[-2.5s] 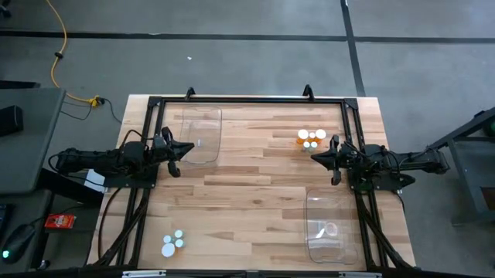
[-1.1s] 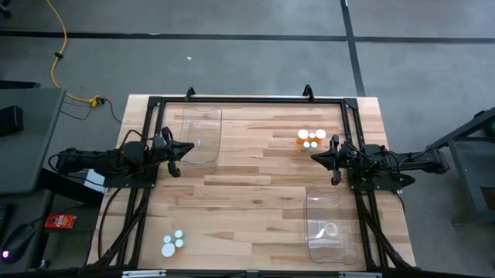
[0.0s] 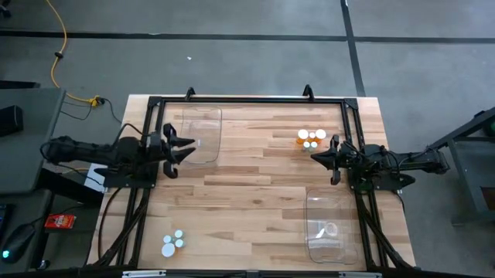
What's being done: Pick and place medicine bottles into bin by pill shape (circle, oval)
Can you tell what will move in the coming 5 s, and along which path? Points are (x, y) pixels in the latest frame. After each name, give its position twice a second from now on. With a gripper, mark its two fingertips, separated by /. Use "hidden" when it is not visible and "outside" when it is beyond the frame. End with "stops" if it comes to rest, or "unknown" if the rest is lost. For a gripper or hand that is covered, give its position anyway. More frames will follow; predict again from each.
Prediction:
small clear vial with white cap: (179, 234) hidden hidden hidden hidden hidden hidden hidden hidden hidden (226, 177)
robot's left gripper: (196, 141)/(197, 149) (208, 161)/(206, 176) (194, 213)/(190, 227) (185, 222)/(191, 232) (178, 229)/(187, 237) (178, 228)/(186, 237) (176, 228)/(184, 237) (176, 229)/(183, 237) (176, 231)/(180, 236) (194, 198)/(196, 203) (232, 175)/(233, 182)

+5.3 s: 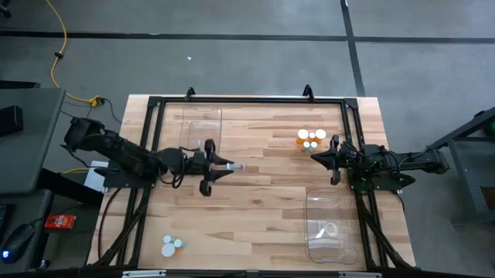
small clear vial with white cap: (236, 167) (236, 167) hidden hidden hidden hidden hidden (207, 129) stops
robot's left gripper: (234, 165)/(234, 171) (235, 163)/(234, 169) (206, 120)/(209, 125) (207, 124)/(208, 128) (207, 127)/(209, 132) (206, 125)/(208, 133) (213, 106)/(218, 115) (220, 123)/(222, 134) (214, 136)/(215, 148) stops
robot's right gripper: (310, 156)/(310, 156) (310, 156)/(310, 156) (310, 156)/(310, 156) (310, 156)/(310, 156) (310, 156)/(310, 156) (310, 156)/(310, 156) (310, 156)/(310, 156) (310, 156)/(310, 156) (310, 156)/(310, 156) (312, 153)/(312, 153) (310, 144)/(311, 139)

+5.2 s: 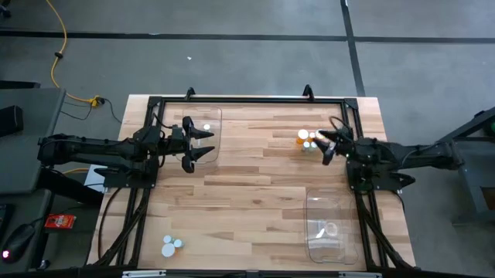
large orange pill bottle: (302, 137) (302, 137) (302, 137) (302, 137) (297, 136) (296, 136) (296, 136) (296, 136) (296, 136) (296, 136) (269, 137)
robot's right gripper: (313, 138)/(319, 131) (323, 133)/(333, 128) (317, 137)/(326, 132) (315, 137)/(324, 132) (316, 137)/(325, 132) (305, 129)/(313, 123) (293, 134)/(300, 127) (292, 137)/(300, 130) (292, 137)/(300, 130) (293, 137)/(298, 132) (267, 139)/(271, 132)

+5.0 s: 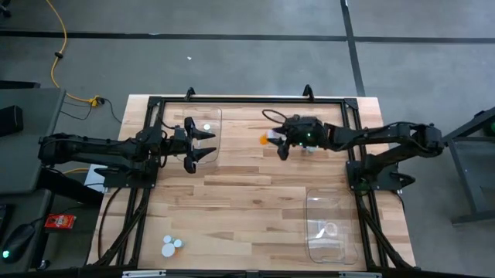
large orange pill bottle: (269, 137) (253, 148) (252, 154) (251, 157) (252, 156) (233, 141) (214, 128) (204, 121) (204, 129) (205, 134) (207, 137)
robot's left gripper: (216, 136)/(217, 148) (232, 140)/(233, 152) (248, 149)/(247, 162) (253, 151)/(253, 163) (253, 153)/(253, 160) (232, 139)/(234, 146) (211, 125)/(214, 131) (203, 121)/(208, 125) (200, 132)/(206, 136) (202, 136)/(208, 142) (204, 131)/(211, 137)
robot's right gripper: (267, 139)/(271, 132) (256, 151)/(258, 143) (255, 159)/(256, 150) (255, 160)/(256, 151) (254, 159)/(256, 148) (262, 147)/(265, 136) (270, 140)/(273, 130) stops

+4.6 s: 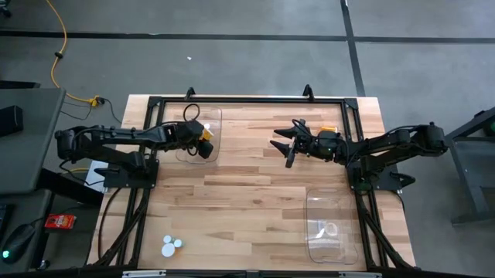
robot's left gripper: (202, 136)/(208, 142) (207, 128)/(214, 135) (217, 132)/(218, 144) (217, 132)/(218, 143) (217, 132)/(218, 143) (217, 132)/(218, 144) (217, 132)/(218, 144) (217, 132)/(218, 144) (217, 132)/(218, 144) (217, 132)/(218, 144) (218, 135)/(220, 147)
robot's right gripper: (270, 141)/(273, 132) (270, 141)/(273, 132) (270, 141)/(273, 132) (270, 141)/(273, 132) (287, 143)/(295, 137) (301, 143)/(310, 138) (303, 145)/(311, 140) (303, 146)/(309, 142) (303, 147)/(309, 144) (303, 147)/(307, 144) (262, 150)/(264, 146)

